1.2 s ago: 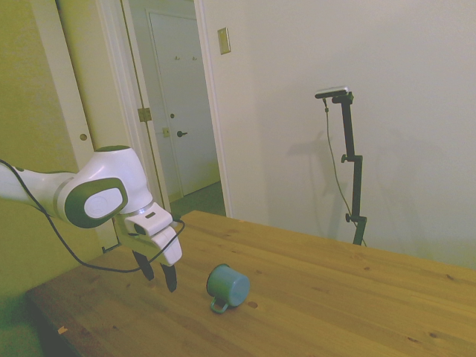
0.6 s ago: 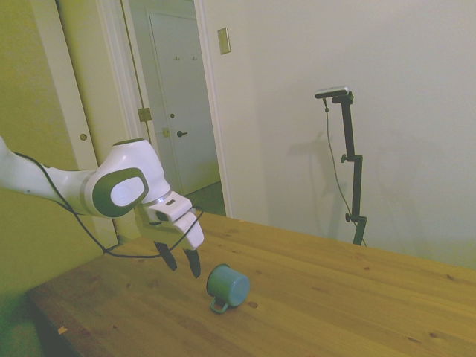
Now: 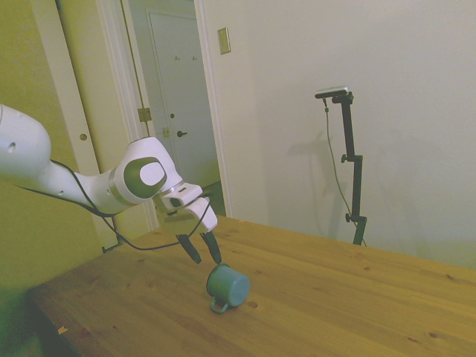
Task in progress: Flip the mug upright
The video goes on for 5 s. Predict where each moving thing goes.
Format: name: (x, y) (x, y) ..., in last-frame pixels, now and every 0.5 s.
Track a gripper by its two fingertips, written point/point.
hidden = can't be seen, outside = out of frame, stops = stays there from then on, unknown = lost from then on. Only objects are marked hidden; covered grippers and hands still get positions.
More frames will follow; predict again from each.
blue enamel mug: (228, 287) (228, 287) (228, 287) (228, 288) (230, 289) (232, 290) (234, 291) (237, 292) (239, 292) (236, 275) (229, 268)
gripper: (218, 260)/(200, 260) (218, 259)/(205, 265) (222, 258)/(213, 270) (229, 260)/(223, 274) (236, 266)/(230, 279) (238, 268)/(232, 281) (237, 270)/(233, 279) (236, 272)/(234, 277) (236, 275)/(236, 275) (233, 260)/(233, 260) (228, 239)/(228, 239)

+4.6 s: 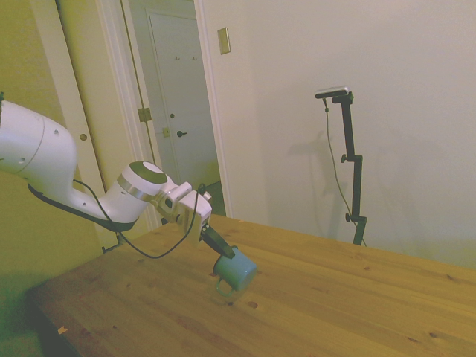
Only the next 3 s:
blue enamel mug: (235, 271) (227, 268) (219, 265) (212, 263) stops
gripper: (231, 255)/(231, 255) (229, 239)/(229, 239) (218, 247)/(218, 247) (219, 258)/(219, 258) (218, 260)/(218, 260) (221, 260)/(216, 256) unknown

